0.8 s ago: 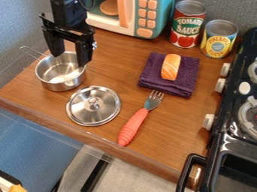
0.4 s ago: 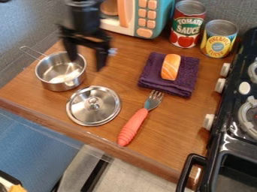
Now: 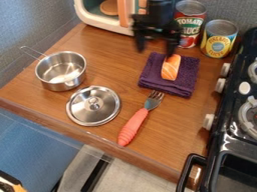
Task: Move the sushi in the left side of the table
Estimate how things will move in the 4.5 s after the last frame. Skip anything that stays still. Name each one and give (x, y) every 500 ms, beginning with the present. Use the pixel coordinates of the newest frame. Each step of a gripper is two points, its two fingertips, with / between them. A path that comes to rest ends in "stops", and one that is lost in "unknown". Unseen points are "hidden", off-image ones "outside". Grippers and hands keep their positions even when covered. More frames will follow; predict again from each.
salmon sushi: (171, 67) (167, 71) (163, 75) (162, 77) (164, 77) (160, 73) (131, 48) (102, 39) (93, 43) (90, 47)
robot gripper: (140, 52)/(169, 58) (152, 52)/(181, 60) (163, 53)/(192, 61) (164, 59)/(192, 67) (159, 68)/(183, 76) (148, 71)/(170, 79) (120, 47)/(141, 53) (92, 39)/(111, 45) (83, 45)/(101, 48) (78, 44)/(100, 46)

